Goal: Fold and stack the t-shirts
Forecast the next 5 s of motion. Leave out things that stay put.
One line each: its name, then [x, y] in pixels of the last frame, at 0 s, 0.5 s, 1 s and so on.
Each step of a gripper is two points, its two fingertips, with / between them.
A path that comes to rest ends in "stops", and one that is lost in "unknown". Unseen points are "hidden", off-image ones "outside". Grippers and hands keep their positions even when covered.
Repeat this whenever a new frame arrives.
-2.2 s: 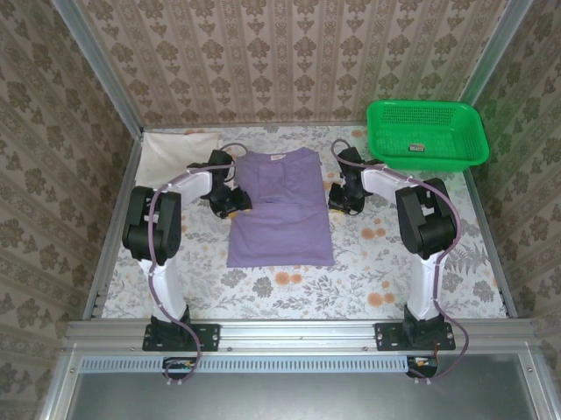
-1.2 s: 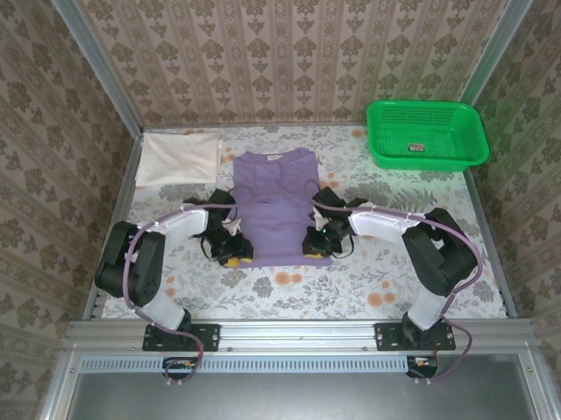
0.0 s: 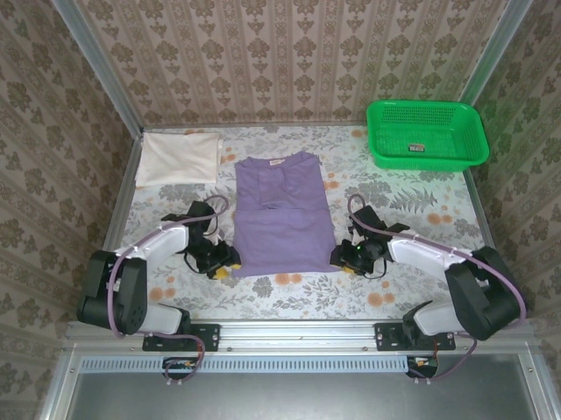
purple t-shirt: [283, 218] [284, 224] [284, 230] [285, 236] [282, 223] [280, 211] [278, 201] [278, 203] [277, 207] [276, 215] [275, 219]
robot's left gripper: [227, 274]/[238, 268] [234, 276]/[239, 273] [235, 273]/[235, 273] [231, 287]/[231, 287] [229, 281]/[229, 281] [236, 203]/[236, 203] [231, 170]/[238, 160] [249, 171]/[256, 164] [256, 230]/[263, 227] [238, 250]/[253, 244] [243, 193]/[252, 188]
robot's right gripper: [332, 264]/[343, 269] [337, 268]/[342, 270] [337, 266]/[338, 266] [338, 288]/[339, 288] [337, 280]/[337, 280] [330, 205]/[330, 206] [314, 166]/[322, 171] [313, 189]/[316, 191] [304, 232]/[305, 233] [311, 245]/[318, 249] [302, 188]/[304, 189]

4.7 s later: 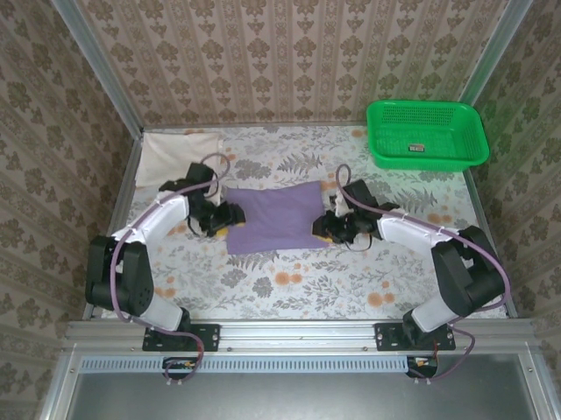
purple t-shirt: [275, 219] [275, 219] [275, 219] [275, 219] [275, 219] [275, 219] [275, 219] [284, 216] [294, 208] [281, 192] [253, 172]
robot's left gripper: [228, 232]/[243, 225] [243, 197]/[250, 193] [235, 200]/[246, 192] [222, 175]/[243, 164] [223, 225]/[239, 215] [226, 226]/[241, 220] [228, 226]/[243, 223] [243, 218]/[253, 217] [262, 199]/[262, 199] [247, 171]/[247, 171] [219, 150]/[219, 150]
robot's right gripper: [313, 233]/[319, 236] [301, 189]/[302, 190] [310, 190]/[313, 192] [320, 181]/[335, 189] [332, 203]/[348, 211] [337, 208]/[353, 217] [339, 214]/[356, 223] [340, 213]/[356, 222] [343, 215]/[358, 223] [347, 219]/[362, 227] [350, 223]/[365, 231]

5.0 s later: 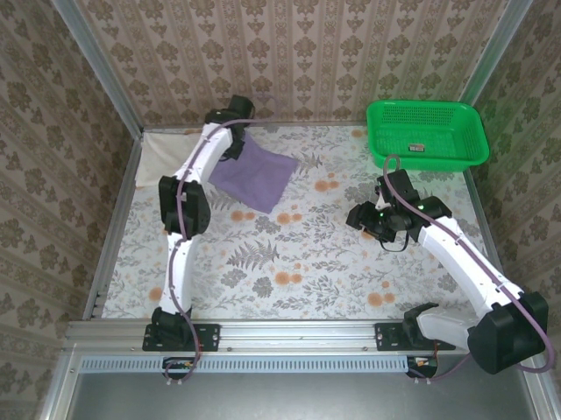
purple t-shirt: [253, 172] [229, 152] [211, 150] [198, 144] [180, 155] [173, 160] stops
robot's left gripper: [220, 150]/[220, 150] [203, 128]/[203, 129] [186, 126]/[186, 126] [173, 117]/[173, 118] [147, 127]/[148, 127] [120, 133]/[151, 135] [176, 154]/[199, 141] [159, 191]/[191, 179] [138, 242]/[169, 227] [156, 219]/[185, 211] [158, 203]/[188, 198]
robot's right gripper: [350, 223]/[365, 231] [349, 222]/[363, 230] [346, 221]/[360, 228] [343, 222]/[357, 229] [341, 221]/[355, 228] [342, 218]/[357, 225] [357, 193]/[378, 200] [396, 187]/[431, 198] [402, 212]/[435, 220] [388, 202]/[419, 206] [383, 191]/[413, 194]

